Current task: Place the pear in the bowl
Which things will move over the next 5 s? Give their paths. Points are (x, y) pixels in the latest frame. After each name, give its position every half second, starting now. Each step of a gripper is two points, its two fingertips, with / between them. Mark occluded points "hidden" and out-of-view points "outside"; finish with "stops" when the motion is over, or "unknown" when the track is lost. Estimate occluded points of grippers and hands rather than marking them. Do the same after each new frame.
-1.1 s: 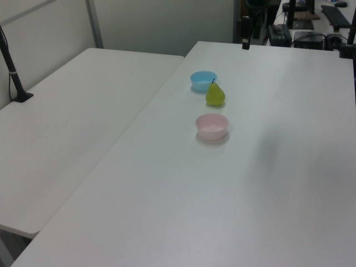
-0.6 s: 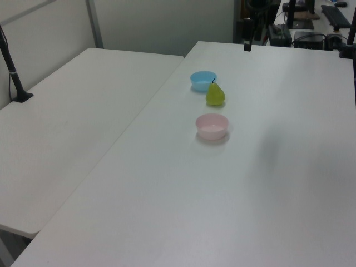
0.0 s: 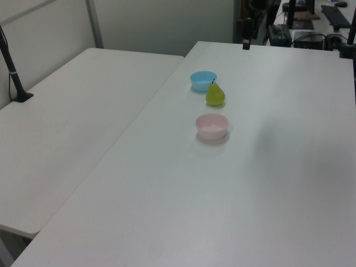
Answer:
green pear: (215, 95) (215, 95) (215, 95) (215, 95) (215, 95) (215, 95) (216, 82) (220, 72) (224, 76) (219, 102) (212, 118)
gripper: (253, 39)/(246, 49) (241, 43)/(233, 54) (228, 65)/(220, 75) (222, 83)/(214, 94) (220, 90)/(213, 101) (218, 93)/(212, 102) (216, 84)/(211, 92) (229, 60)/(223, 68) (226, 77)/(220, 86) (221, 101)/(215, 111) (214, 116)/(208, 127)

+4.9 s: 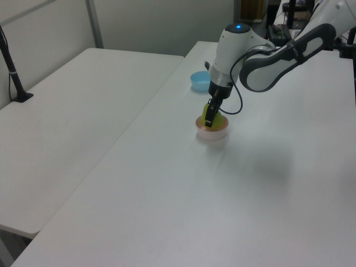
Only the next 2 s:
gripper: (214, 115)/(208, 125) (214, 121)/(209, 131) (214, 117)/(207, 130) (218, 91)/(210, 105) (243, 57)/(233, 69)

